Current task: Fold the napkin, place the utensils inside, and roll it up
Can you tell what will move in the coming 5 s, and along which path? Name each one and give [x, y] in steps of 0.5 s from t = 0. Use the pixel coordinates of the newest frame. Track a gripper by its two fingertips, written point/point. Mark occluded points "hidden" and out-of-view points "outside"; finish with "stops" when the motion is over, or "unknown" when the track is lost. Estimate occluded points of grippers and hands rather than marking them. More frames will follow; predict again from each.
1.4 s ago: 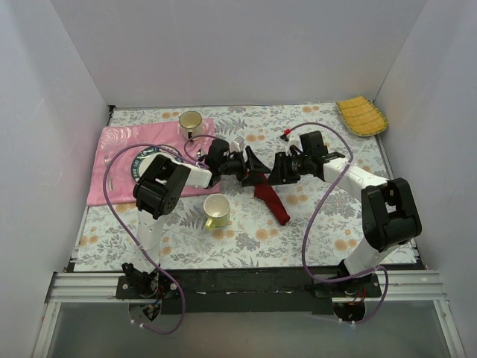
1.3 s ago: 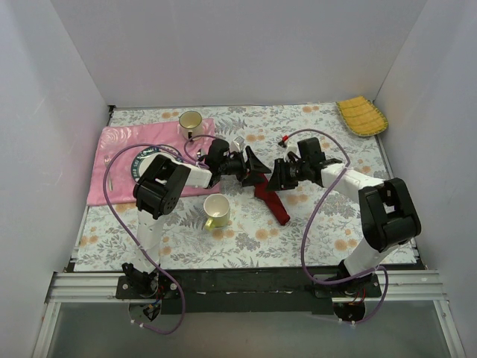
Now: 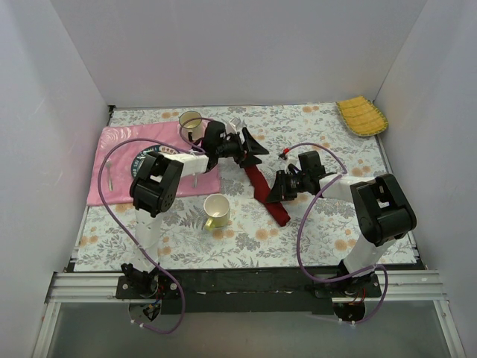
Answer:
rolled dark red napkin: [267, 195] [267, 195] [267, 195] [267, 195] [267, 195] [265, 194] [268, 193] [303, 200] [344, 217] [350, 220] [350, 220]
robot's left gripper: [263, 162]/[269, 154] [260, 171]/[266, 163] [259, 165]/[266, 157] [255, 134]/[262, 127] [248, 157]/[255, 150] [247, 154]/[254, 147] [247, 155]/[254, 148] [248, 158]/[254, 152] [248, 161]/[253, 155] [249, 161]/[253, 155] [251, 167]/[255, 163]
robot's right gripper: [266, 200]/[268, 200] [266, 200]/[268, 200] [266, 180]/[271, 180] [264, 181]/[276, 181] [256, 180]/[265, 180] [253, 180]/[257, 180] [261, 177]/[264, 177] [317, 182]/[320, 184] [360, 206]/[362, 210] [363, 204]/[373, 217] [354, 172]/[373, 183]

